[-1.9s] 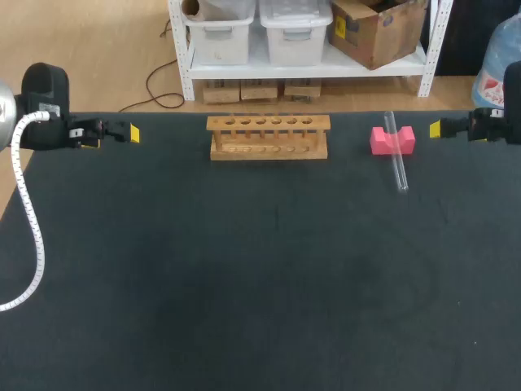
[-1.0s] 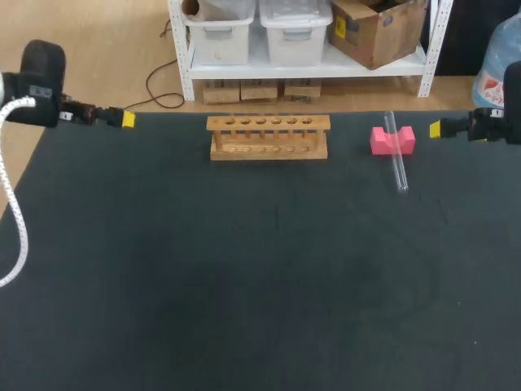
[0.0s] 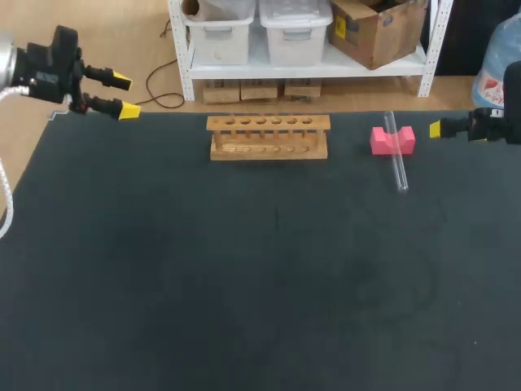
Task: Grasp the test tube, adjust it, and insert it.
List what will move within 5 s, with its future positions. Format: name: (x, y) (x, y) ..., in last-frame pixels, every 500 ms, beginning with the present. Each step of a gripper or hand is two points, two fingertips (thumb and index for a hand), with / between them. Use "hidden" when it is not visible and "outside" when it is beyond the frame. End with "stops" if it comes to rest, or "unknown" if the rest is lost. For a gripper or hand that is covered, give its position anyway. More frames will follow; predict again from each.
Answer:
robot's left gripper: (127, 86)/(134, 111) (144, 86)/(146, 109) (148, 86)/(147, 108) stops
robot's right gripper: (433, 133)/(470, 136) (433, 133)/(470, 136) (433, 133)/(470, 136) (436, 127)/(475, 124) (421, 129)/(463, 125) (408, 135)/(451, 127) (394, 144)/(437, 134) (383, 148)/(426, 140) (380, 156)/(423, 148) (376, 160)/(419, 154) (374, 164)/(418, 159)

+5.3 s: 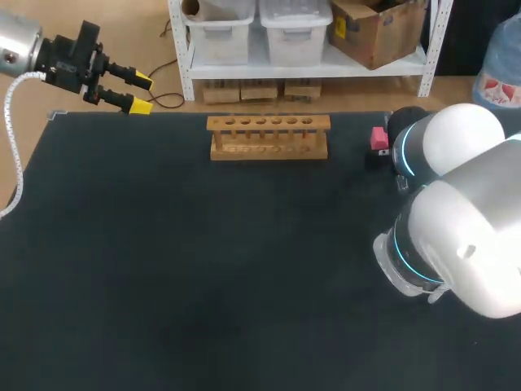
clear glass test tube: (396, 152) (396, 152) (395, 151) (393, 147) (378, 135) (347, 126) (317, 122) (302, 123) (294, 129) (290, 133) (289, 134)
robot's right gripper: (375, 162)/(417, 158) (387, 161)/(405, 159) (392, 161)/(402, 160) (392, 156)/(402, 155) (376, 145)/(387, 145) (346, 136)/(357, 136) (310, 132)/(320, 132) (298, 132)/(309, 132) (290, 139)/(300, 138) (287, 145)/(297, 145) (283, 150)/(293, 150)

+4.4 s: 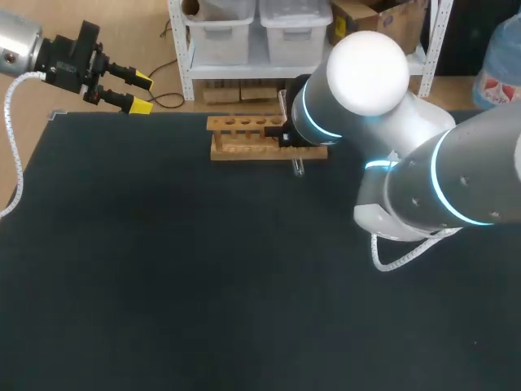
clear glass test tube: (291, 133) (289, 134) (288, 134) (299, 126) (313, 116) (322, 114) (322, 115) (322, 115) (320, 115) (314, 117) (308, 119)
human hand: outside outside outside outside (356, 91)/(348, 106) (327, 78)/(323, 95) (325, 80)/(324, 100) (332, 92)/(340, 126) (366, 91)/(370, 108) outside outside
robot's right gripper: (288, 144)/(298, 144) (284, 149)/(294, 149) (283, 151)/(292, 151) (290, 140)/(300, 140) (307, 129)/(318, 129) (317, 125)/(328, 125) (317, 126)/(328, 126) (318, 126)/(329, 125) (318, 125)/(329, 125) (319, 132)/(330, 131) (307, 135)/(317, 135)

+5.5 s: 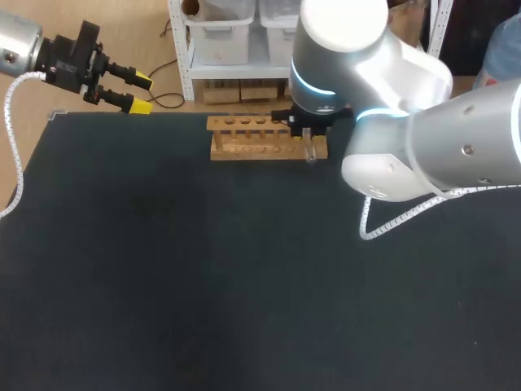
clear glass test tube: (304, 119) (301, 119) (300, 121) (301, 122) (303, 122) (304, 122) (313, 117) (317, 119) stops
robot's right gripper: (302, 136)/(312, 136) (299, 136)/(309, 136) (297, 138)/(307, 138) (295, 145)/(305, 145) (296, 145)/(306, 145) (301, 137)/(312, 137) (309, 130)/(320, 130) (314, 133)/(325, 133) stops

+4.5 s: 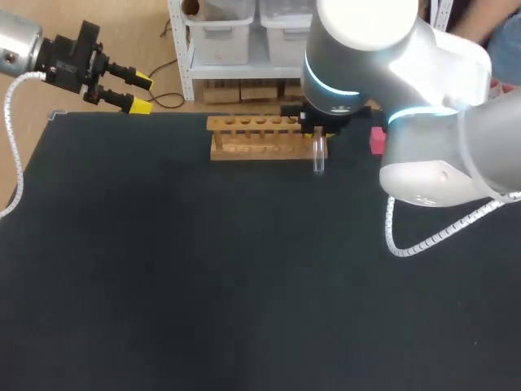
clear glass test tube: (317, 120) (317, 120) (316, 120) (315, 121) (315, 121) (311, 125) (300, 127) (295, 131) (293, 135) (295, 135) (299, 127)
robot's right gripper: (314, 134)/(325, 134) (314, 134)/(325, 134) (314, 134)/(325, 134) (314, 134)/(325, 134) (314, 133)/(325, 133) (308, 139)/(318, 139) (297, 142)/(307, 142) (294, 146)/(304, 146) (291, 151)/(301, 150) (290, 154)/(300, 153) (292, 148)/(302, 148)

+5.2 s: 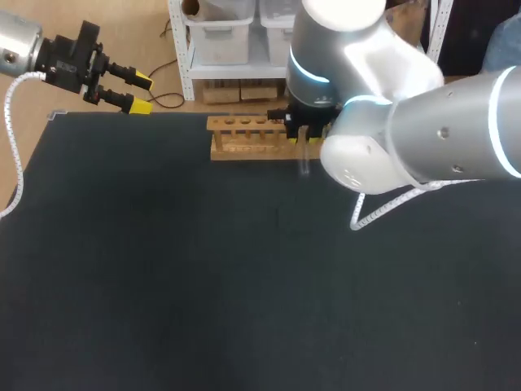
clear glass test tube: (301, 124) (310, 119) (316, 116) (316, 110) (310, 95) (304, 77) (301, 70) (297, 72) (298, 77) (298, 81) (299, 86)
robot's right gripper: (297, 140)/(308, 140) (306, 125)/(316, 124) (312, 127)/(322, 127) (312, 124)/(322, 124) (303, 108)/(314, 108) (300, 94)/(311, 95) (295, 78)/(306, 79) (291, 72)/(302, 72) (292, 77)/(303, 78) (292, 81)/(303, 81) (293, 82)/(303, 82)

